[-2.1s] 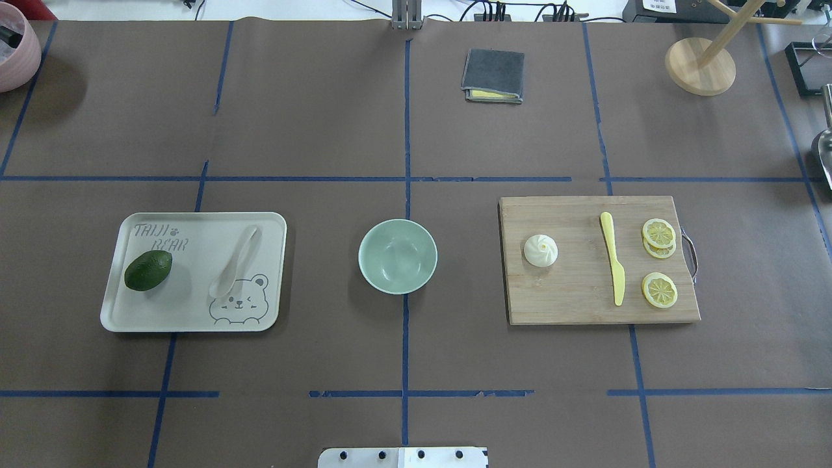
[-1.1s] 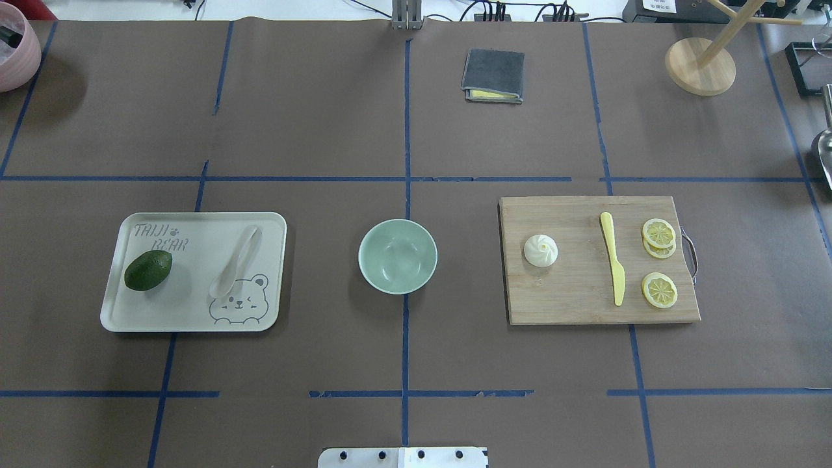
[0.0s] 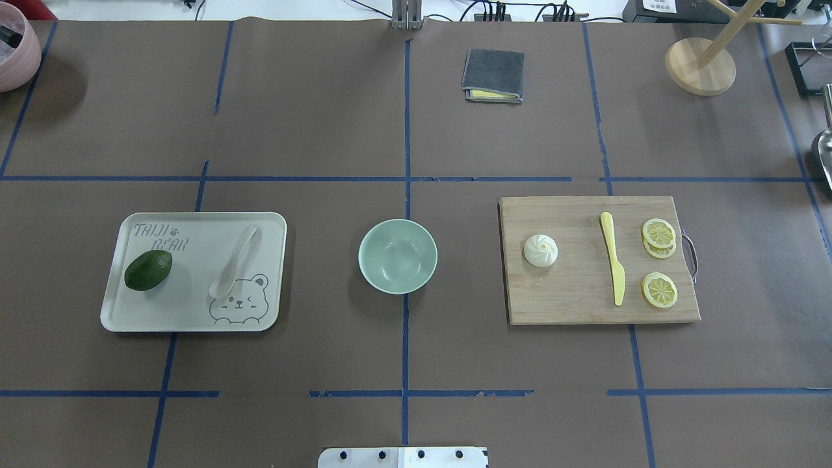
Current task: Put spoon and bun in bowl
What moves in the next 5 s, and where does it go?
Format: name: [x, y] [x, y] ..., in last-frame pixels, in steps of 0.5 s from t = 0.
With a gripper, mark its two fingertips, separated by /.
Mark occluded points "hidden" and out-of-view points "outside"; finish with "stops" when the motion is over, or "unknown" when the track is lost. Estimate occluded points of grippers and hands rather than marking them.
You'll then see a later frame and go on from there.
white ceramic spoon: [234, 264] [234, 264] [234, 264] [236, 264] [240, 263] [242, 254] [276, 235] [361, 233] [388, 247] stops
robot's left gripper: [18, 104]/[59, 132] [152, 173]/[197, 187] [207, 236]/[251, 248] [226, 249]/[266, 261] [241, 253]/[261, 259] [246, 243]/[249, 244] [281, 218]/[284, 218] [371, 217]/[375, 215] [380, 232]/[391, 228] [310, 206]/[359, 207] [107, 95]/[152, 123]
robot's right gripper: outside outside outside outside outside outside outside outside outside outside [764, 126]/[803, 111]

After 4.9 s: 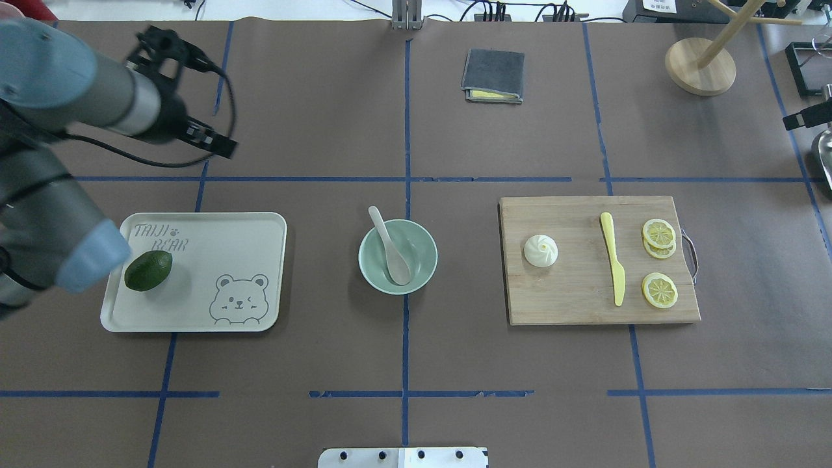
white steamed bun: [541, 251] [541, 251] [541, 251] [541, 251] [541, 251] [541, 251] [541, 251] [541, 251] [518, 246] [441, 239] hidden
robot's left gripper: [187, 127]/[233, 150] outside outside outside outside outside outside outside outside outside outside
robot's right gripper: [786, 123]/[826, 108] [696, 125]/[734, 114] [591, 157]/[636, 147] [536, 217]/[584, 202] [527, 240]/[568, 225] [527, 244]/[561, 232] [530, 250]/[548, 243] [536, 249]/[540, 248] [520, 244]/[523, 243] [441, 230]/[443, 230] [405, 255]/[408, 255]

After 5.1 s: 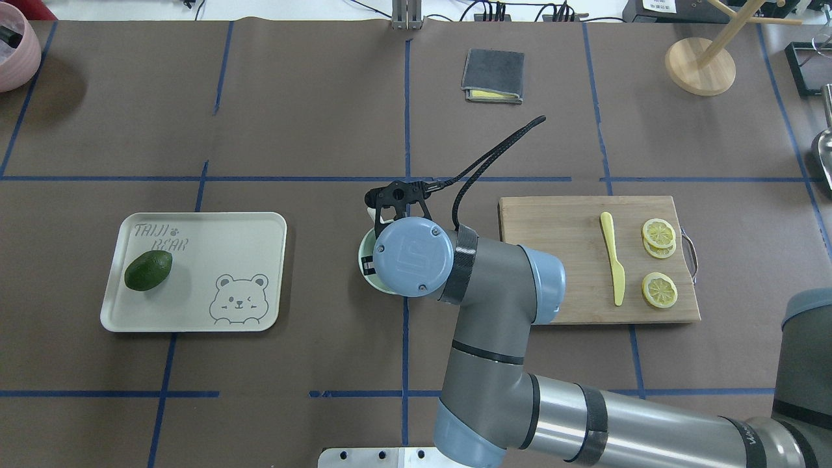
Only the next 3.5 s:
robot's right gripper: [399, 261]/[411, 259] [387, 238]/[436, 230] [511, 137]/[560, 121] [749, 73]/[790, 50] outside outside outside outside

